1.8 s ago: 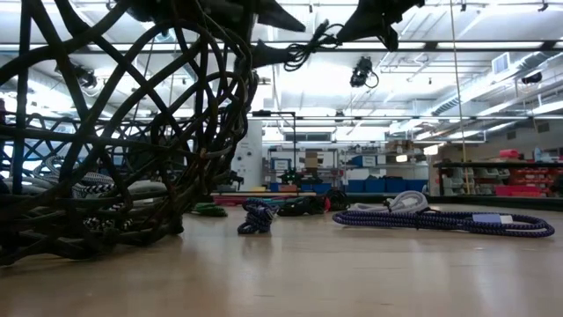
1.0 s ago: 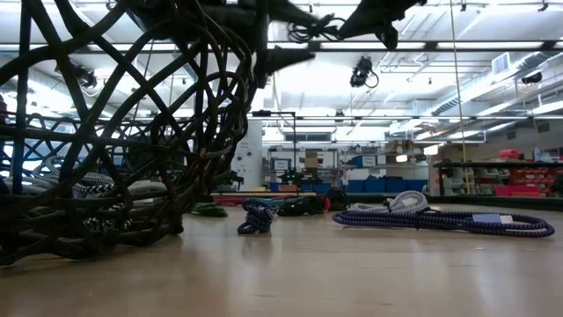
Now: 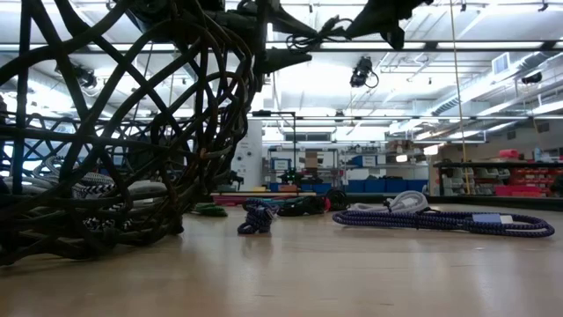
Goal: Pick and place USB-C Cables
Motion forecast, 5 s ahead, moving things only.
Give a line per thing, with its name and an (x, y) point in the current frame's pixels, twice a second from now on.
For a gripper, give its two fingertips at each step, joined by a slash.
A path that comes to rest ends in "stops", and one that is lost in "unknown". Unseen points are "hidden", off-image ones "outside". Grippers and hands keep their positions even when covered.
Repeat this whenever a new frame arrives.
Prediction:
bundled black cable: (320, 34) (326, 30) (333, 25) (339, 20) (287, 9) (193, 13) (80, 39) (21, 119) (22, 170) (27, 177) (28, 179)
robot's left gripper: (312, 60)/(317, 39) (315, 50)/(315, 49) (315, 49)/(316, 47) (317, 48)/(317, 46) (250, 19)/(250, 17) (120, 31)/(120, 28) outside outside outside (29, 117)/(22, 82) (147, 121)/(148, 95)
robot's right gripper: (346, 33)/(346, 33) (339, 13)/(339, 15) outside/(340, 16) outside outside outside outside outside stops

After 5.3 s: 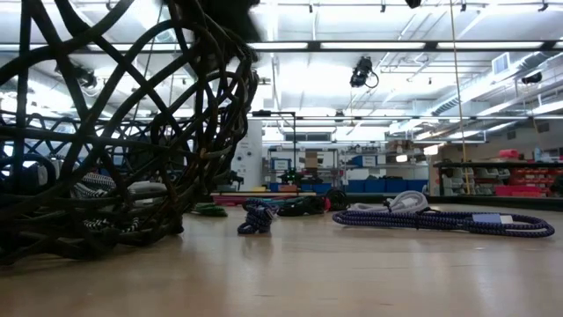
bundled black cable: (28, 179) (28, 179) (28, 179) (28, 179) (28, 179) (28, 179) (51, 173) (78, 167) (87, 173) stops
dark woven basket: (114, 137) (114, 137) (114, 137) (114, 137) (114, 137) (114, 137) (125, 126) (145, 120) (139, 133) stops
robot's left gripper: (261, 71)/(264, 56) (280, 80)/(284, 74) (282, 150)/(289, 145) (274, 158)/(282, 155) (203, 179)/(203, 178) (195, 178)/(185, 179) (192, 195)/(178, 195) (187, 196)/(176, 197) (194, 181)/(190, 179) (185, 162)/(170, 155) (192, 164)/(182, 159)

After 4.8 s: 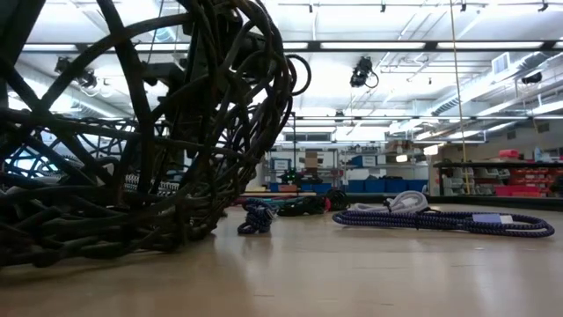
green braided cable: (201, 210) (201, 210) (201, 210) (201, 210) (201, 210) (201, 210) (208, 208) (220, 186) (243, 86) (257, 26) hidden
robot's left gripper: (190, 163)/(179, 158) (195, 167)/(185, 161) (160, 201)/(145, 196) (187, 198)/(173, 198) (212, 197)/(193, 199) (207, 200)/(189, 201) (206, 210)/(191, 213) (200, 205)/(199, 205) (241, 98)/(241, 98) (216, 15)/(216, 15) outside

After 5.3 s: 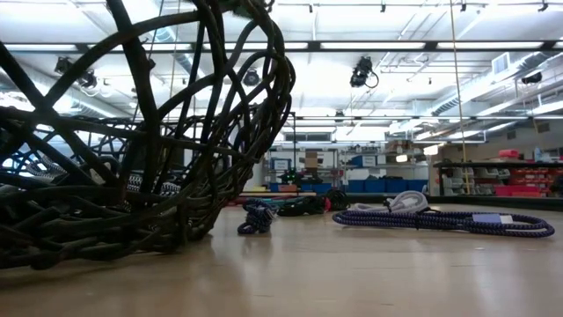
green braided cable: (242, 4) (99, 63) (115, 40) (119, 44) (108, 77) (96, 115) (88, 138) stops
robot's left gripper: outside (44, 73)/(44, 73) (54, 57)/(54, 57) (68, 67)/(65, 62) (80, 73)/(76, 66) (132, 95)/(130, 90) (226, 124)/(229, 123) (235, 131)/(237, 131) (211, 135)/(213, 135) (202, 101)/(204, 101) (179, 39)/(181, 38)
robot's right gripper: outside outside outside outside outside outside outside outside/(435, 17) (421, 47)/(421, 65) (440, 96)/(440, 109) (427, 129)/(430, 147)

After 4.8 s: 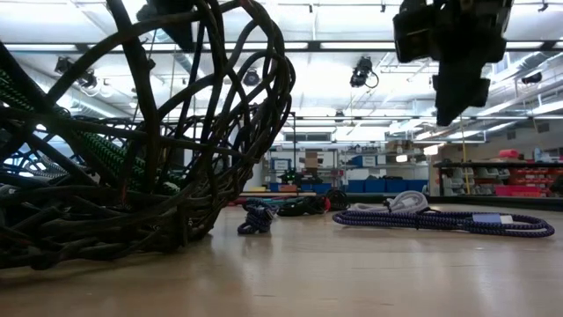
long purple braided cable: (443, 223) (443, 223) (443, 223) (440, 222) (396, 96) (329, 15) (275, 18) (229, 21) (208, 24) (149, 102) (110, 157)
robot's left gripper: (189, 58)/(191, 57) (169, 25)/(171, 23) stops
robot's right gripper: (438, 114)/(440, 129) (441, 155)/(440, 177) (470, 223)/(463, 234) (462, 231)/(459, 234) (410, 109)/(411, 111) outside outside (203, 13)/(201, 18) (199, 9)/(196, 22) (246, 25)/(236, 60) (250, 93)/(251, 108)

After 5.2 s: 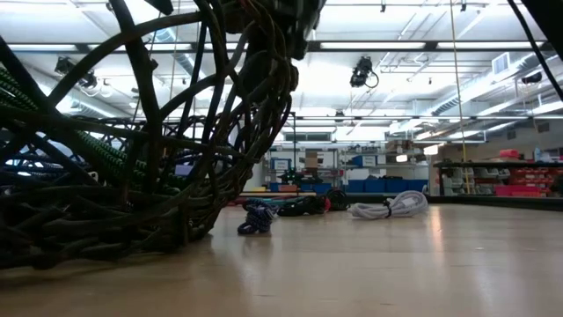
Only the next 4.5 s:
bundled black cable: (90, 176) (90, 176) (88, 174) (77, 179) (180, 203) (252, 193) (256, 201) (261, 203) (268, 203) (268, 203)
dark woven basket: (137, 137) (137, 137) (135, 134) (129, 135) (207, 155) (263, 166) (270, 138) (278, 147) (281, 155) (281, 158)
green braided cable: (88, 143) (88, 143) (88, 143) (82, 145) (181, 151) (230, 136) (297, 167) (307, 166) (303, 172) (300, 177)
long purple braided cable: (110, 158) (110, 158) (110, 157) (117, 161) hidden hidden (297, 150) (305, 147) (293, 154) (287, 162)
robot's right gripper: (243, 99)/(248, 110) (222, 99)/(230, 113) (227, 119)/(240, 134) (221, 114)/(231, 129) (228, 115)/(229, 117) (272, 128)/(272, 129) (304, 106)/(304, 107) (306, 97)/(306, 98) (294, 88)/(295, 96) (305, 91)/(306, 97)

